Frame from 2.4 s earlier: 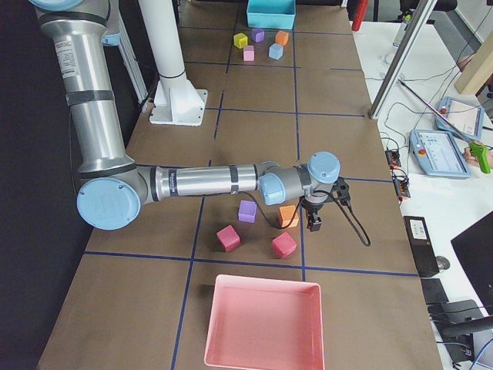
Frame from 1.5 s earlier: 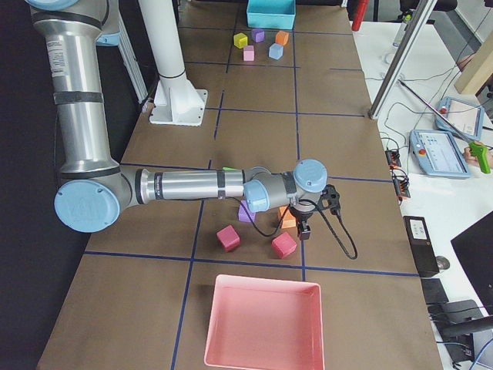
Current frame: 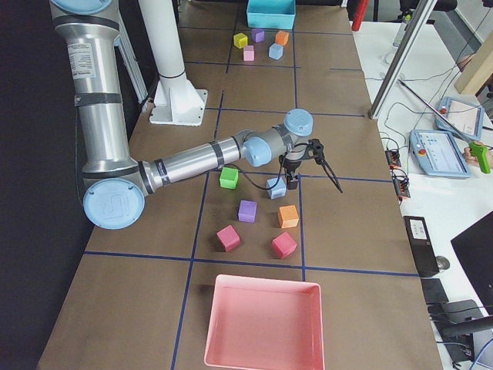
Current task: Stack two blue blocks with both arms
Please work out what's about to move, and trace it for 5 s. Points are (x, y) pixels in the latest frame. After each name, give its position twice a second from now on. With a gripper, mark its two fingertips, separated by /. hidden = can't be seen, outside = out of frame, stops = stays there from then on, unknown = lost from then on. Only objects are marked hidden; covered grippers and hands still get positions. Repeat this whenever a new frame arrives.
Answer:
light blue block: (276, 188) (276, 188) (276, 188) (276, 188) (276, 183) (280, 146) (278, 111) (275, 106) (272, 107) stops
robot's right gripper: (282, 166)/(287, 186) (276, 168)/(281, 186) (274, 174)/(280, 191) (271, 178)/(277, 195) (270, 180)/(274, 190) (276, 139)/(277, 149) (277, 107)/(275, 115) (275, 101)/(273, 108) (270, 103)/(268, 110) (267, 101)/(266, 110) (269, 92)/(268, 106)

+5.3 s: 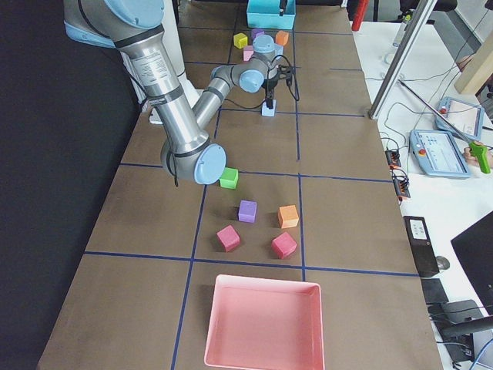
robot's left gripper: (282, 16)/(280, 19) (286, 32)/(282, 38) (284, 40)/(278, 47) (281, 42)/(275, 49) (280, 44)/(274, 51) (278, 47)/(272, 54) (277, 49)/(271, 55) (278, 51)/(275, 55) (283, 58)/(281, 62) (279, 80)/(279, 85) (276, 89)/(276, 96)
robot's right gripper: (272, 94)/(272, 109) (274, 104)/(275, 120) (275, 108)/(275, 124) (276, 109)/(276, 125) (275, 110)/(275, 125) (275, 110)/(275, 126) (275, 111)/(275, 126) (275, 110)/(275, 126) (284, 113)/(283, 129) (289, 129)/(290, 147) (288, 131)/(290, 149)

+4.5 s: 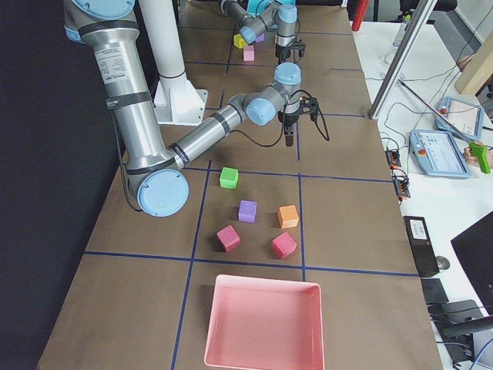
robot's left gripper: (279, 79)/(279, 84) (276, 89)/(276, 95) (272, 95)/(272, 101) (271, 95)/(271, 102) (270, 95)/(270, 102) (268, 96)/(268, 103) (267, 97)/(266, 104) (267, 97)/(266, 104) (266, 89)/(265, 100) (269, 66)/(268, 75) (282, 32)/(276, 41)
robot's right gripper: (288, 128)/(289, 146) (288, 131)/(290, 149) (289, 131)/(290, 149) (288, 131)/(290, 149) (288, 132)/(290, 150) (289, 133)/(290, 151) (289, 133)/(290, 151) (289, 134)/(289, 151) (289, 135)/(290, 152) (291, 136)/(292, 154) (303, 169)/(307, 190)

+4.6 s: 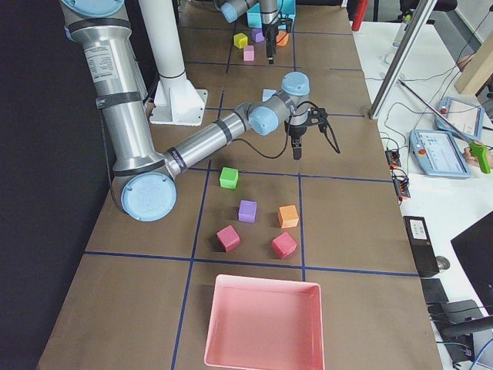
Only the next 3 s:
robot's left gripper: (272, 59)/(270, 68) (284, 25)/(278, 34) outside/(286, 4) outside outside outside outside
robot's right gripper: (293, 138)/(295, 156) (303, 181)/(307, 203) (297, 211)/(302, 237) stops

